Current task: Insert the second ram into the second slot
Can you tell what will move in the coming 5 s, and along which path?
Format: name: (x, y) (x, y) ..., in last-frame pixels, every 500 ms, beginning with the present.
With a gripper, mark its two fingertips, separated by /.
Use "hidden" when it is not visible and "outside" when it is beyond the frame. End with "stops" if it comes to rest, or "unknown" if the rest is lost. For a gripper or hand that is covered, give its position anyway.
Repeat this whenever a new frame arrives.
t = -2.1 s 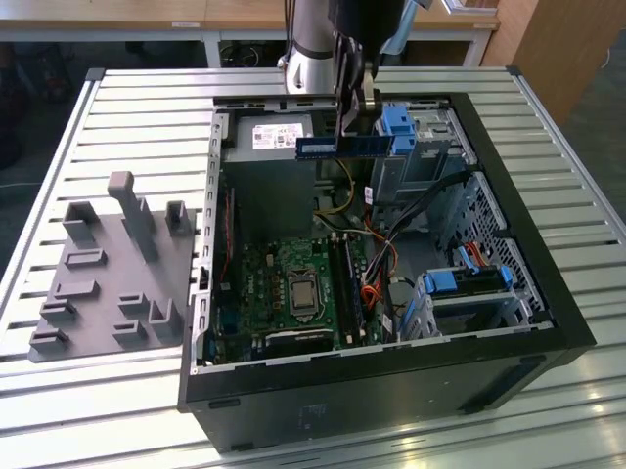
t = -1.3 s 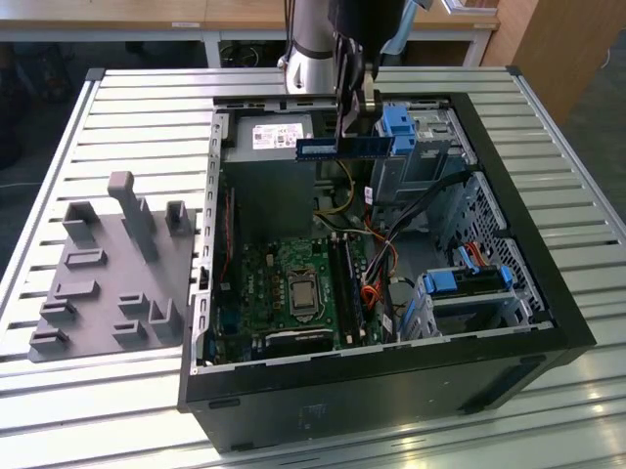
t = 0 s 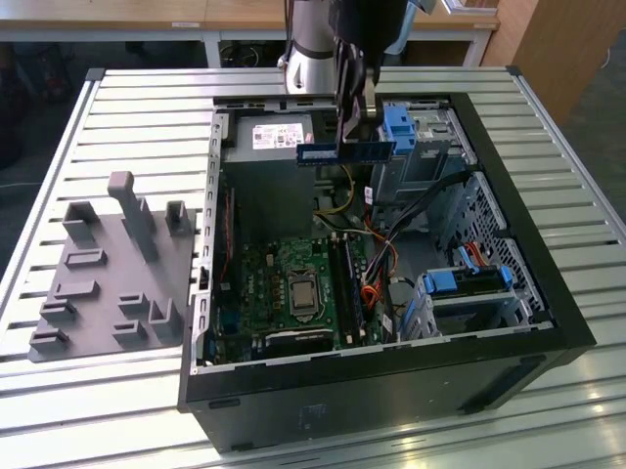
blue RAM stick: (345, 153) (346, 156) (347, 163) (349, 169) (349, 171) stops
black robot gripper: (347, 152)/(347, 148) (348, 155)/(348, 150) (349, 162)/(349, 157) (350, 168)/(350, 163) (351, 170)/(351, 165) stops

